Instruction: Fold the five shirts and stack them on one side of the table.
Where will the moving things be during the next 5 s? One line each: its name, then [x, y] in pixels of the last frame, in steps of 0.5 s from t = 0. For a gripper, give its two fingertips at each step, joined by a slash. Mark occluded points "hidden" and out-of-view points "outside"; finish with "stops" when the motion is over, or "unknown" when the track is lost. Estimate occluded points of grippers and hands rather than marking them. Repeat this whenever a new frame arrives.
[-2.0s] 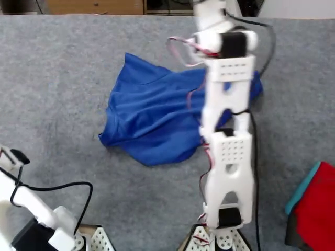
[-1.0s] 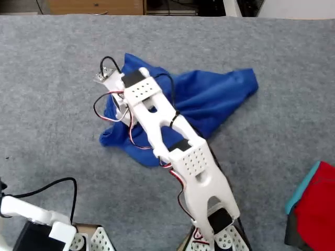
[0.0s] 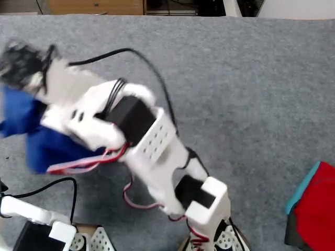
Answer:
blue T-shirt: [62, 129] [88, 100] [148, 111] [185, 119] stops
left gripper: [8, 188]/[4, 191] [8, 188]/[4, 191] [8, 188]/[4, 191] [31, 159]/[27, 163] [91, 103]/[81, 115] [117, 90]/[102, 105] [119, 93]/[104, 108] [121, 95]/[106, 111] [122, 98]/[108, 115] [129, 98]/[115, 115] [130, 100]/[122, 108]
right gripper: [37, 110]/[43, 102] [82, 51]/[88, 45] [199, 90]/[205, 86] [252, 118]/[258, 115] [259, 97]/[272, 92] [228, 89]/[241, 88] stops

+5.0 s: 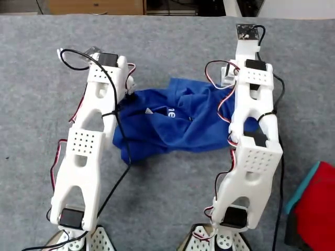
blue T-shirt: [186, 119] [182, 118] [151, 116] [120, 113] [89, 111] [98, 110] [104, 115] [120, 135] [131, 146] [136, 150] [136, 150]
left gripper: [130, 100]/[122, 108] [111, 96]/[107, 100] [84, 93]/[80, 97] [56, 90]/[53, 94] [29, 87]/[26, 90] [30, 99]/[27, 102] [26, 103]/[23, 106] [27, 111]/[24, 114] [43, 124]/[39, 127] [55, 128]/[48, 135] [61, 127]/[53, 137]
right gripper: [230, 88]/[243, 88] [230, 88]/[243, 88] [192, 90]/[206, 87] [155, 92]/[170, 87] [118, 95]/[133, 87] [122, 119]/[138, 109] [147, 133]/[153, 128] [178, 158]/[186, 153] [186, 144]/[197, 136] [168, 112]/[182, 103] [152, 95]/[167, 86]

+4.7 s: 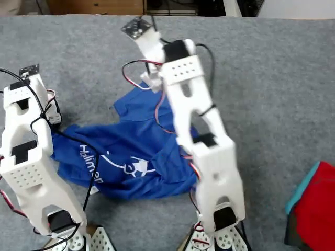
blue T-shirt: [136, 150] [136, 150] [136, 150] [136, 150] [136, 151] [137, 128] [138, 104] [139, 81] [149, 96] [157, 122] [158, 133]
left gripper: [59, 127]/[50, 137] [63, 128]/[55, 137] [66, 129]/[60, 136] [69, 129]/[63, 136] [69, 129]/[63, 134] [58, 102]/[54, 107] [48, 74]/[44, 79] [38, 47]/[35, 52] [12, 68]/[10, 73] [0, 95]/[0, 100] [4, 102]/[3, 107]
right gripper: [154, 95]/[170, 86] [151, 95]/[166, 87] [147, 96]/[162, 87] [146, 98]/[158, 90] [148, 101]/[154, 97] [166, 67]/[174, 64] [185, 34]/[195, 32] [204, 0]/[215, 0] [275, 6]/[287, 4] [320, 47]/[327, 43] [300, 54]/[310, 45]

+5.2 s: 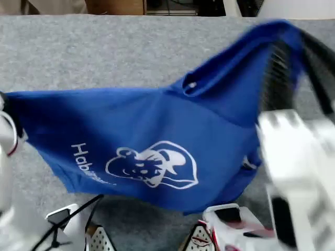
blue T-shirt: [157, 132] [146, 116] [146, 106] [146, 105] [150, 126] [152, 136] [152, 138] [152, 140] [152, 142] [152, 145] [152, 145]
left gripper: [7, 99]/[4, 104] [36, 56]/[32, 60] [42, 41]/[39, 45] [57, 55]/[53, 59] [74, 92]/[70, 96] [76, 113]/[72, 117] [76, 133]/[72, 137] [75, 143]/[70, 147] [76, 153]/[67, 154] [82, 158]/[66, 157] [85, 136]/[76, 138]
right gripper: [279, 42]/[293, 30] [199, 0]/[208, 0] [197, 0]/[206, 0] [199, 15]/[207, 13] [207, 63]/[213, 59] [212, 124]/[218, 120] [219, 162]/[225, 157] [220, 173]/[227, 168] [220, 171]/[229, 163] [218, 153]/[231, 142] [205, 128]/[215, 122]

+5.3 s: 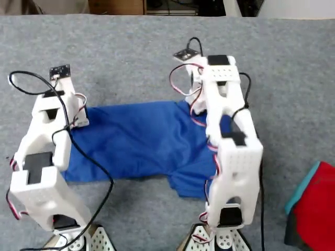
blue T-shirt: [152, 145] [148, 135] [146, 135] [146, 135] [146, 135] [146, 135] [145, 134] [142, 132] [137, 130] [133, 125] [131, 123]
left gripper: [87, 123]/[82, 127] [77, 105]/[73, 108] [62, 92]/[53, 101] [60, 106]/[53, 114] [58, 120]/[52, 127] [56, 135]/[51, 140] stops
right gripper: [198, 113]/[205, 110] [202, 99]/[208, 97] [207, 85]/[218, 83] [201, 121]/[210, 112] [196, 157]/[202, 141] [190, 192]/[194, 170] [192, 189]/[195, 175] [187, 179]/[190, 172] [181, 159]/[185, 153] [169, 125]/[173, 119] [164, 110]/[172, 102]

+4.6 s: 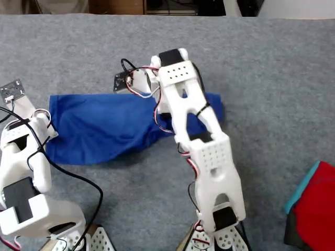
blue T-shirt: [132, 124] [131, 123] [131, 122] [131, 121] [131, 121] [131, 121] [131, 121] [130, 121] [103, 120] [94, 120] [116, 116]
left gripper: [56, 134]/[51, 139] [56, 134]/[51, 139] [56, 134]/[51, 139] [56, 134]/[51, 139] [55, 127]/[45, 135] [55, 118]/[37, 131] [61, 126]/[44, 138] [61, 129]/[50, 137] [31, 122]/[26, 127] [35, 107]/[29, 112] [100, 105]/[94, 108]
right gripper: [166, 118]/[170, 112] [164, 108]/[172, 99] [174, 126]/[182, 111] [178, 118]/[187, 105] [189, 103]/[200, 95] [213, 94]/[224, 92] [226, 93]/[238, 92] [226, 93]/[238, 92] [226, 93]/[238, 92] [226, 93]/[238, 92] [234, 92]/[246, 92]

